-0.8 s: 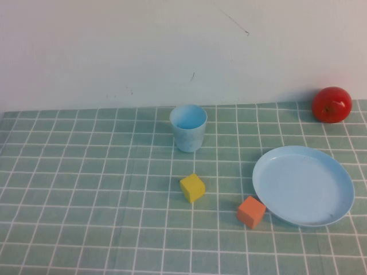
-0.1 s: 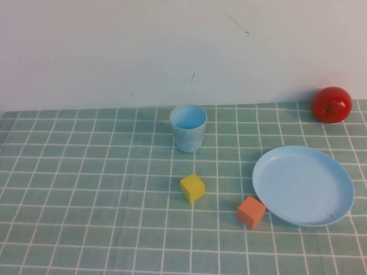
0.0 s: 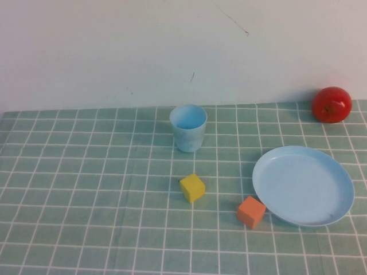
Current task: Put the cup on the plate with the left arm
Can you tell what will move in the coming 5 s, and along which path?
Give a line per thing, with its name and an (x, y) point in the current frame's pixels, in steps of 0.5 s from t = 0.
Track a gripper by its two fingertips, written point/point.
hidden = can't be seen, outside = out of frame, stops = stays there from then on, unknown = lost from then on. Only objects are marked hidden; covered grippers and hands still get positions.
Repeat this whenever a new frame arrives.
light blue cup: (188, 128) (188, 128) (188, 128) (188, 128) (188, 128) (188, 128) (208, 135) (258, 153) (298, 168) (300, 169) (301, 170)
robot's left gripper: outside outside outside outside (174, 89)/(187, 90) (157, 110)/(180, 111) (170, 124)/(176, 124) (250, 130)/(251, 130) (288, 163)/(289, 164) (286, 159)/(298, 166) (277, 134)/(293, 145)

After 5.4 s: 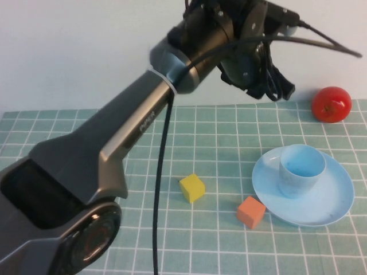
robot's left gripper: (248, 86)/(261, 93) outside outside outside outside outside outside outside outside outside outside

